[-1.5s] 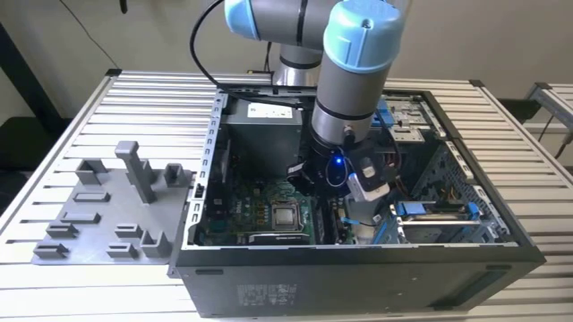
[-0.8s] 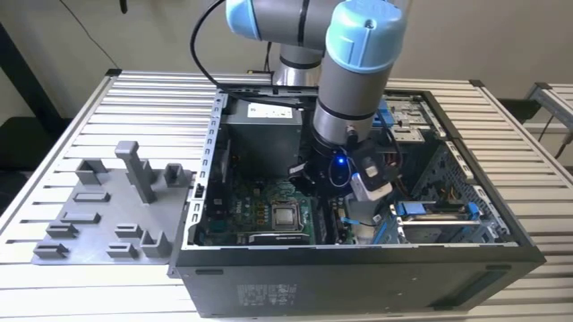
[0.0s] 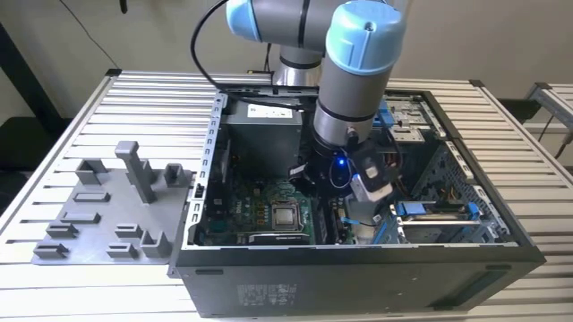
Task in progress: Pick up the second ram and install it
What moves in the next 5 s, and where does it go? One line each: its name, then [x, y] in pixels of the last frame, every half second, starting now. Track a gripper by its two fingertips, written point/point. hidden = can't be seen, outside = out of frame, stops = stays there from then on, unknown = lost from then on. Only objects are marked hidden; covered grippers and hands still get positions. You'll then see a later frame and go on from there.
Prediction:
gripper: [321, 207]/[319, 207] [321, 207]/[319, 207] [321, 207]/[319, 207] [324, 205]/[317, 205] [326, 198]/[318, 198] [326, 196]/[319, 196] stops

